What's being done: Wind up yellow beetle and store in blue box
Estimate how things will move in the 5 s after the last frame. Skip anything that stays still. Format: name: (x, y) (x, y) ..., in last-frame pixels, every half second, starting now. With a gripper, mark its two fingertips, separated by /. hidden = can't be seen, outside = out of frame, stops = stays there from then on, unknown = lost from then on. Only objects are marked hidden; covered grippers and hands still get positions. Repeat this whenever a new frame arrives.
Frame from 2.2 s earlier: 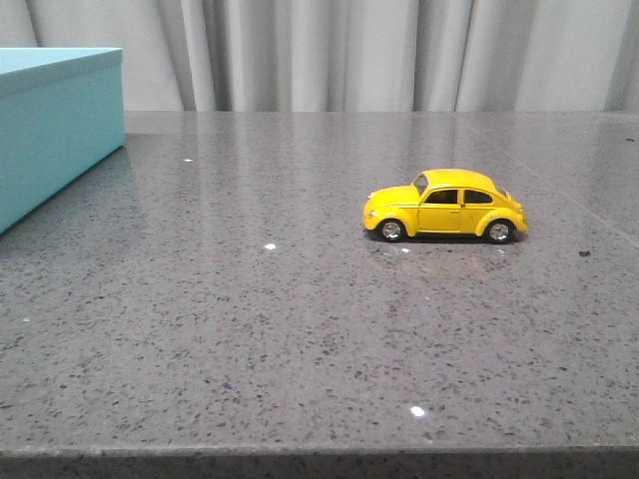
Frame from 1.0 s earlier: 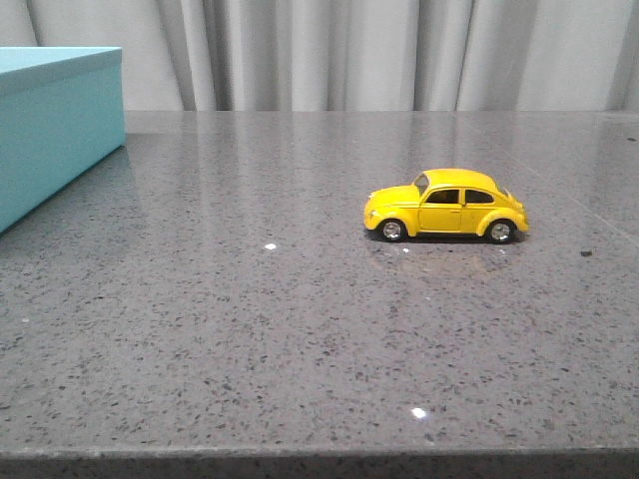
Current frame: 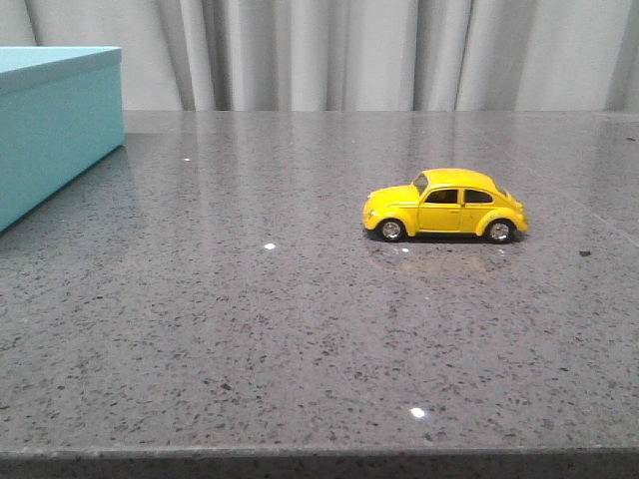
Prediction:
yellow toy beetle car: (445, 206) (445, 206) (445, 206) (445, 206) (455, 206) (472, 206) (538, 205) (527, 203) (302, 198) (111, 194) (111, 194)
robot's right gripper: outside outside (540, 18)/(611, 41) (407, 108)/(479, 125) (402, 163)/(473, 177) (414, 174)/(486, 185) (498, 176)/(573, 176) (510, 97)/(589, 102) outside/(585, 5) outside outside

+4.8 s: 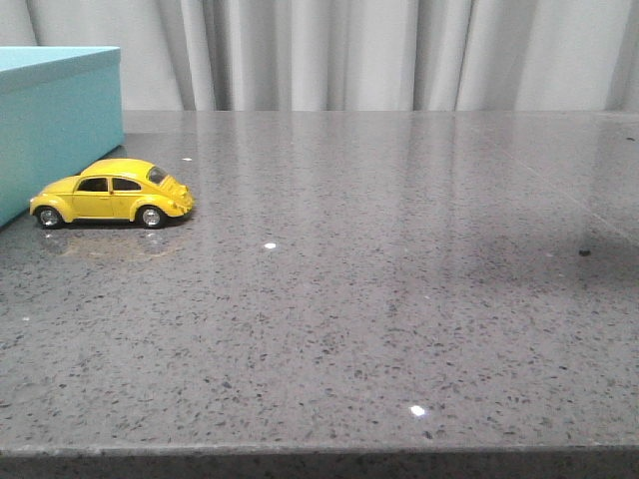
yellow toy beetle car: (111, 194) (111, 194) (109, 194) (108, 194) (119, 68) hidden hidden hidden hidden hidden hidden
robot's left gripper: outside outside (136, 103)/(136, 134) (142, 165)/(140, 189) (162, 86)/(165, 99) outside outside outside outside outside outside

